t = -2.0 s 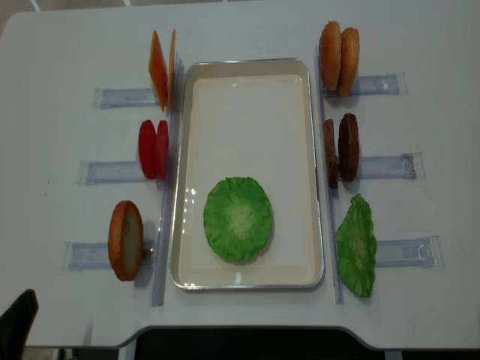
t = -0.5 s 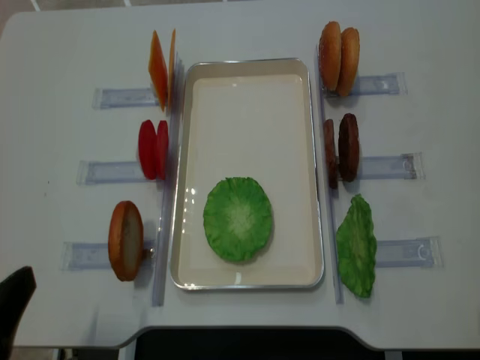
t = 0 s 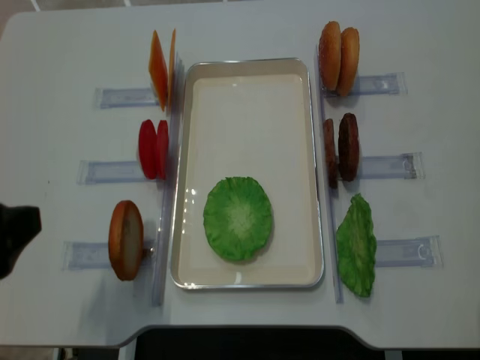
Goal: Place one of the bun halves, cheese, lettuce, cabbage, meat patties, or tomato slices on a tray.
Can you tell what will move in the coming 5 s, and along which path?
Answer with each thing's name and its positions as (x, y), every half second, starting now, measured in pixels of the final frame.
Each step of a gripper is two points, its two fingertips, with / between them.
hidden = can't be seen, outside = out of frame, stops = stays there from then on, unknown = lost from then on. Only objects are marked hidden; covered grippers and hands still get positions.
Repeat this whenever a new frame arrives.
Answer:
black robot gripper: (39, 218)/(0, 223) (59, 143)/(8, 149) (77, 104)/(25, 111) (103, 100)/(54, 106) (145, 115)/(97, 120) (187, 130)/(140, 133) (192, 136)/(146, 138) (192, 144)/(147, 143) (187, 147)/(143, 145) (180, 151)/(147, 149) (172, 155)/(154, 153)

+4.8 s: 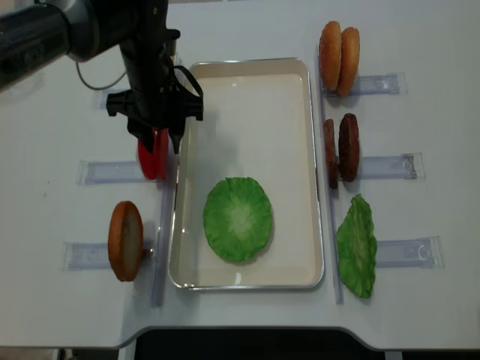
red tomato slice: (162, 149) (161, 152) (161, 149) (164, 131) (177, 123) (194, 154) (221, 193) (237, 196) (244, 201) (248, 204) (245, 208)
black robot gripper: (176, 154)/(151, 152) (167, 156)/(156, 155) (163, 152)/(158, 151) (165, 134)/(160, 133) (177, 127)/(172, 126) (192, 156)/(186, 158) (217, 197)/(211, 200) (234, 199)/(228, 202) (241, 203)/(235, 206) (246, 205)/(237, 210) (253, 202)/(227, 216)

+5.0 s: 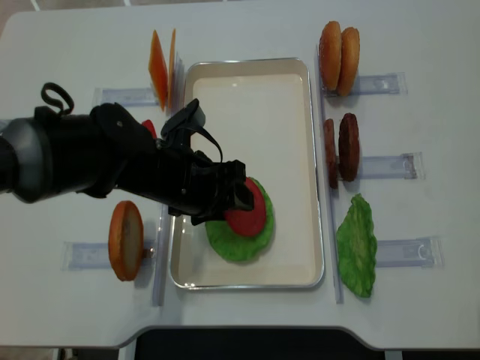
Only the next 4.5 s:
red tomato slice: (245, 208) (242, 212) (240, 216) stops
black robot gripper: (253, 202)/(227, 216) (251, 205)/(218, 222) (235, 205)/(197, 219) (193, 202)/(148, 203) (151, 182)/(103, 178) (112, 157)/(65, 157) (72, 160)/(27, 165) (51, 210)/(17, 215) (30, 259)/(8, 265) (13, 299)/(0, 304)

